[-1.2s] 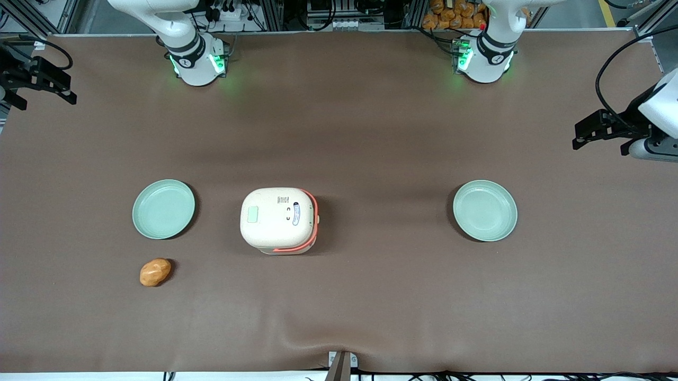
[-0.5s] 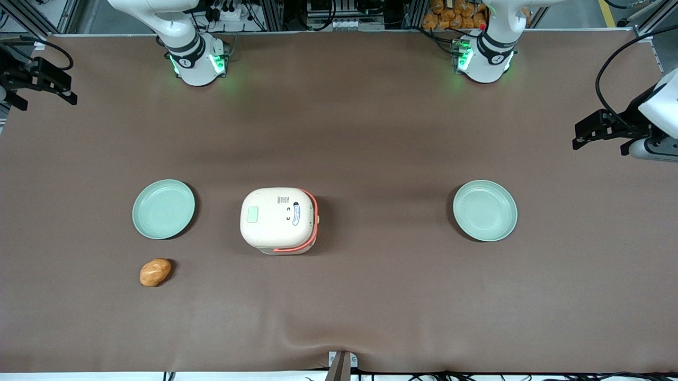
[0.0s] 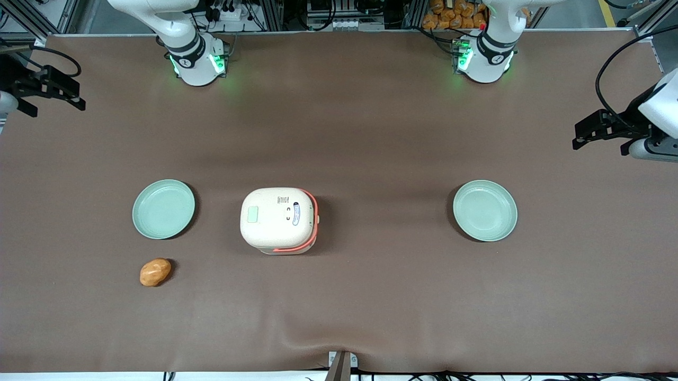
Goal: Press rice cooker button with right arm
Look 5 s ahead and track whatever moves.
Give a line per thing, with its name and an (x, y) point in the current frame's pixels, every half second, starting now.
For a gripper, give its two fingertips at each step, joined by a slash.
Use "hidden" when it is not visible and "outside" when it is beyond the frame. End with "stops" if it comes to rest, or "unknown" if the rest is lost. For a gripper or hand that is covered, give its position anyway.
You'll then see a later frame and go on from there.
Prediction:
gripper: (40, 114)/(84, 108) (60, 131)/(105, 121) (128, 154)/(156, 148) (192, 174)/(194, 174) (232, 192)/(232, 192) (240, 206)/(240, 206) (248, 213)/(248, 213) (251, 214)/(252, 214) stops

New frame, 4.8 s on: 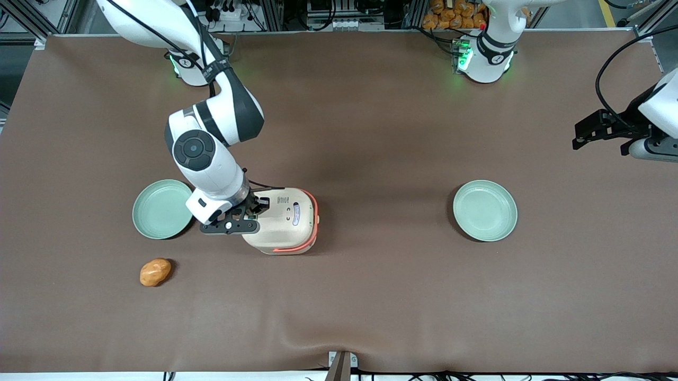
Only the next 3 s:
gripper: (254, 216)/(254, 216) (257, 205)/(257, 205) (207, 171)/(222, 170) (125, 146)/(166, 149) (47, 115)/(95, 115) (28, 119)/(74, 117) (39, 117)/(84, 114)

